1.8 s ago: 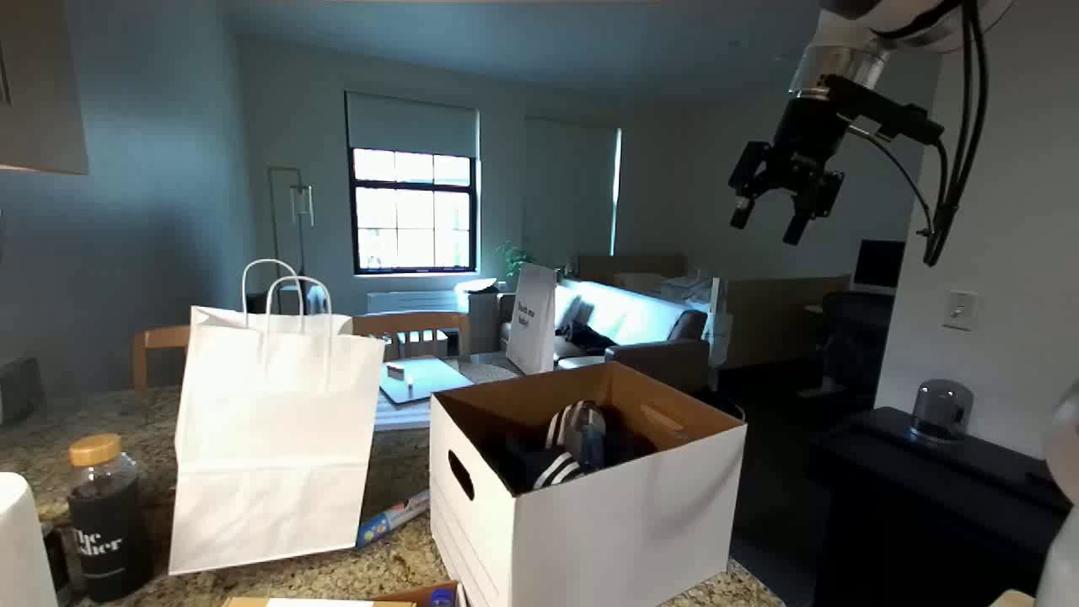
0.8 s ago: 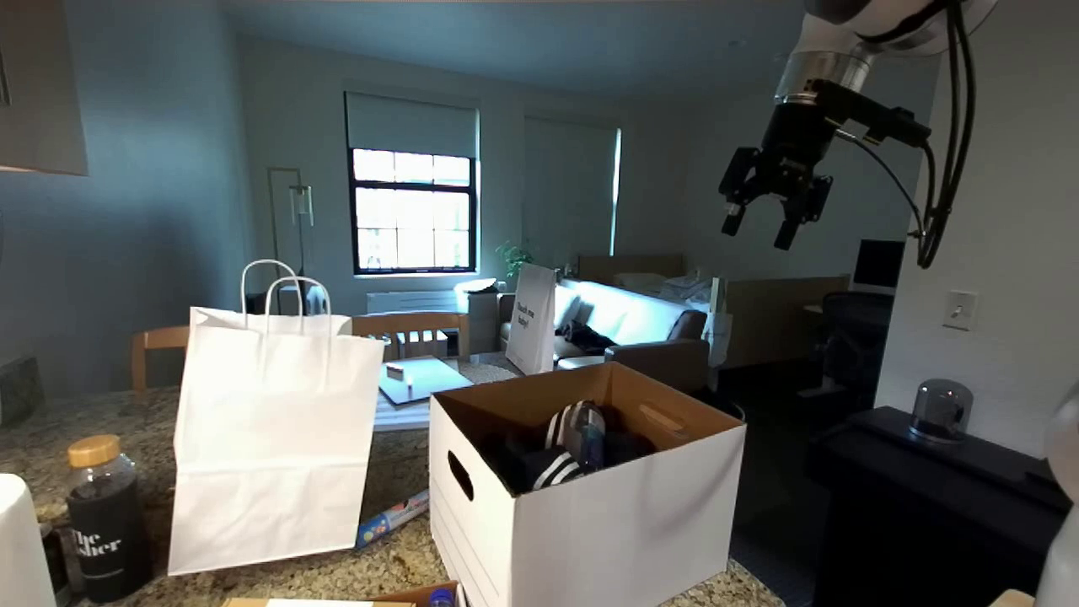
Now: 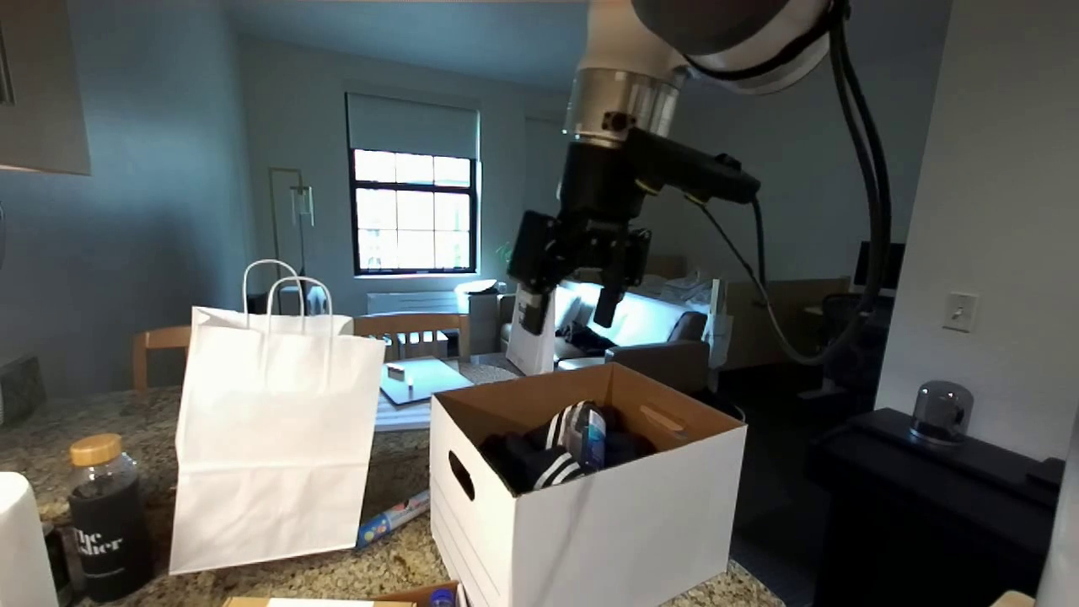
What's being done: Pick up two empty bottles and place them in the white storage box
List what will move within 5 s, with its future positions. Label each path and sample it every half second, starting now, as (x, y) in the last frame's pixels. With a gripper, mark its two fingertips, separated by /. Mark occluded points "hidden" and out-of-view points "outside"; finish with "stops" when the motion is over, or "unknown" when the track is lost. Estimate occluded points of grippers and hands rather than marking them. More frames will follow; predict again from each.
gripper: (601, 324)/(536, 330) (518, 384)/(433, 405) (508, 370)/(421, 387) (389, 478)/(252, 541) outside outside outside outside outside outside outside

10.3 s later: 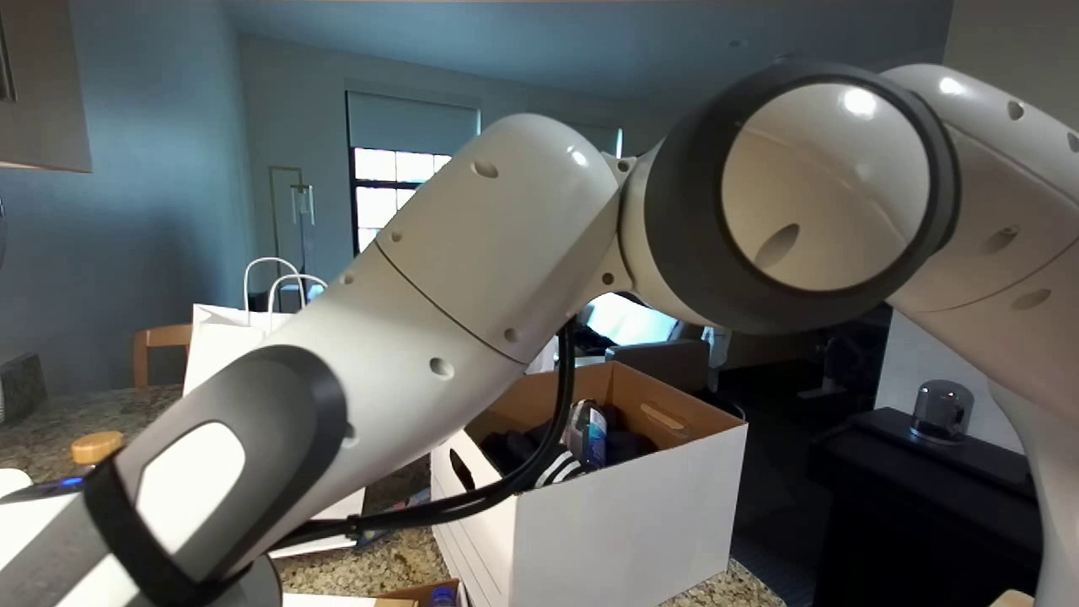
clear plastic bottle with blue cap: hidden hidden hidden hidden hidden (390, 467) (522, 339) (609, 341) hidden hidden hidden
gripper: outside outside outside outside outside (404, 514)/(358, 522) (541, 364)/(508, 356) (630, 321)/(588, 299) (612, 335)/(543, 292) (642, 396)/(543, 370) (713, 312)/(611, 323)

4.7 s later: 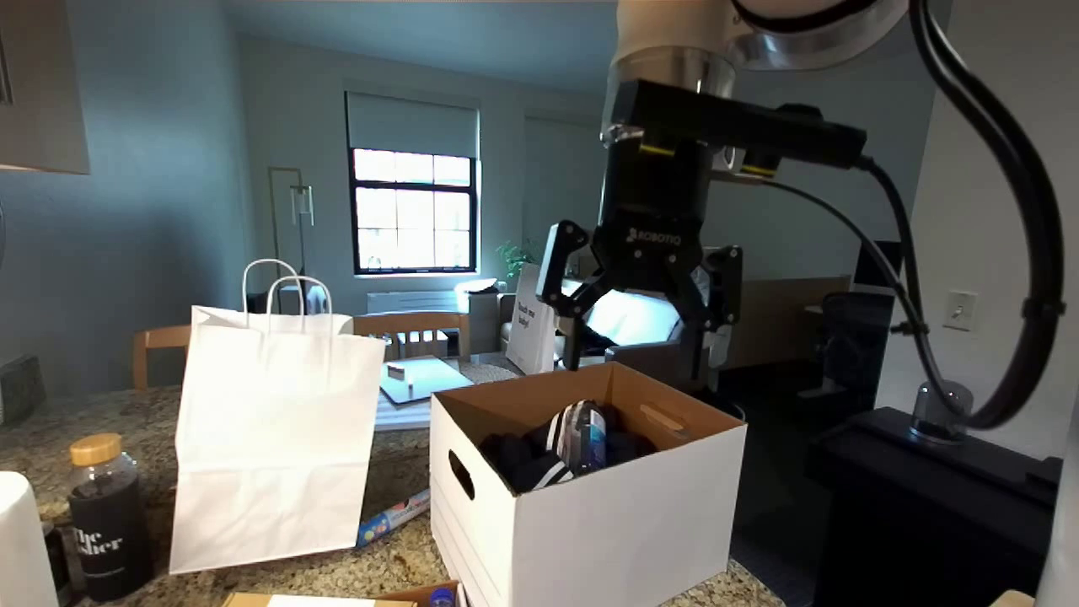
gripper: (686, 377)/(579, 369) (685, 281)/(593, 301) (590, 364)/(502, 405) (447, 583)/outside outside outside outside outside outside outside outside

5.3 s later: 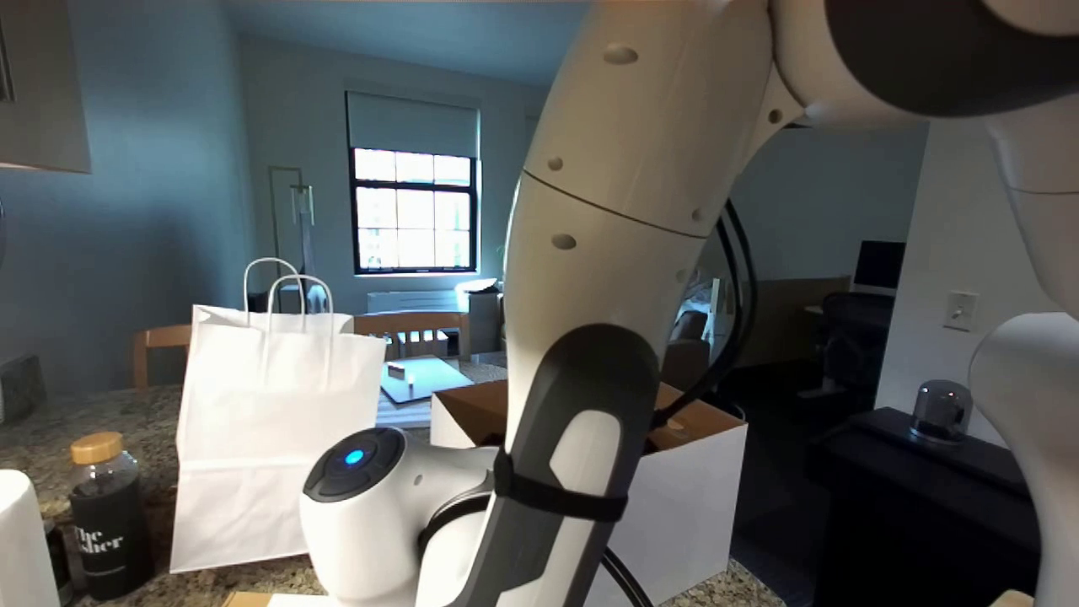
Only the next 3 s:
clear plastic bottle with blue cap: hidden hidden hidden hidden hidden (505, 351) (547, 458)
brown cardboard box: (346, 600) hidden hidden hidden hidden (401, 602) (401, 602)
gripper: outside outside outside outside (455, 546)/(384, 556) (540, 349)/(484, 345) (607, 279)/(535, 263)

